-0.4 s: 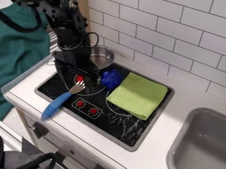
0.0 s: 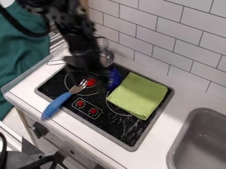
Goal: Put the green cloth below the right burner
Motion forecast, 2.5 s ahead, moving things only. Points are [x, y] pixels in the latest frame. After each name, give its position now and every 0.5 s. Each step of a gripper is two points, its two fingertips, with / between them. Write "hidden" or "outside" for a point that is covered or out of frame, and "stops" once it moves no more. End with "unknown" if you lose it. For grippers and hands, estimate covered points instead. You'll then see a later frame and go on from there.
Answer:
green cloth: [138, 95] [138, 95] [139, 94] [135, 96] [119, 106] [103, 123]
blue toy berries: [111, 79] [111, 79] [111, 79] [110, 78] [100, 79] [99, 78]
black robot gripper: [75, 84]/[103, 93] [115, 83]/[138, 94] [130, 82]/[149, 92] [126, 84]/[146, 94] [109, 92]/[129, 103] [93, 107]/[114, 119]

